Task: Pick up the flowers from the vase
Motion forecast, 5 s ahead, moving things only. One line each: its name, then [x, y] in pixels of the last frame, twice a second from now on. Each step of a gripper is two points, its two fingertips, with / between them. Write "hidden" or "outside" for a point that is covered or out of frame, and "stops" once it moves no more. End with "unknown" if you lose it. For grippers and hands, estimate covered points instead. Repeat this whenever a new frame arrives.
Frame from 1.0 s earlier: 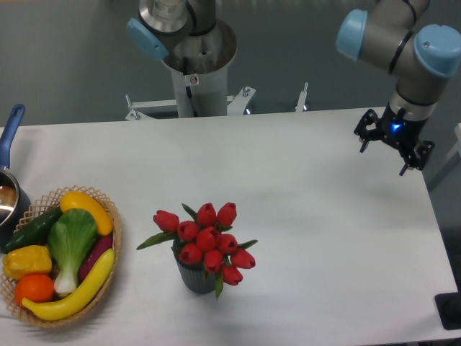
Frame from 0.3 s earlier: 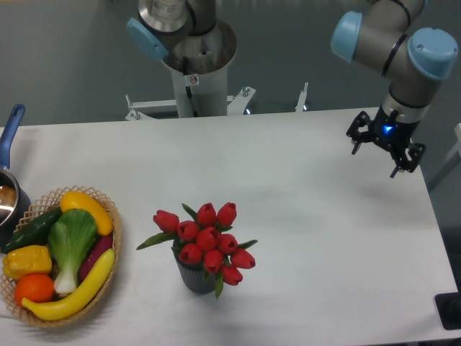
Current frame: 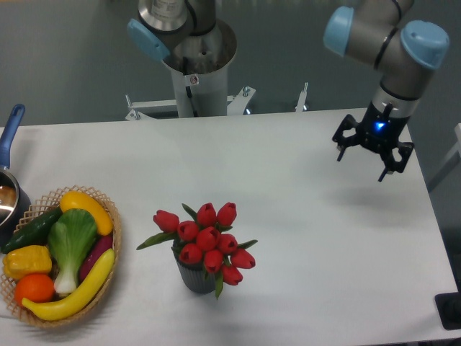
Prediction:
red tulip bouquet: [206, 244] [206, 244] [206, 244] [206, 244] [205, 244] [199, 244] [195, 244] [195, 239] [205, 226] [224, 212] [267, 197]
gripper: [379, 176]/[341, 158] [337, 196]/[297, 178] [284, 207]/[247, 184] [239, 221]/[204, 191] [230, 247]/[196, 214] [221, 249]/[194, 221] [205, 237]/[205, 237] [199, 228]/[199, 228] [205, 219]/[205, 219] [224, 203]/[224, 203] [253, 193]/[253, 193]

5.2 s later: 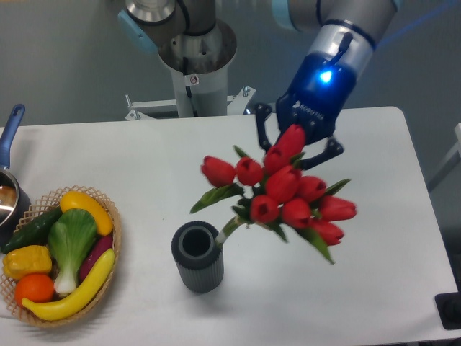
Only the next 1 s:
red tulip bouquet: [281, 192] [344, 184] [367, 199]
gripper: [268, 185]/[268, 185] [327, 176]/[327, 176] [359, 184]/[359, 184]

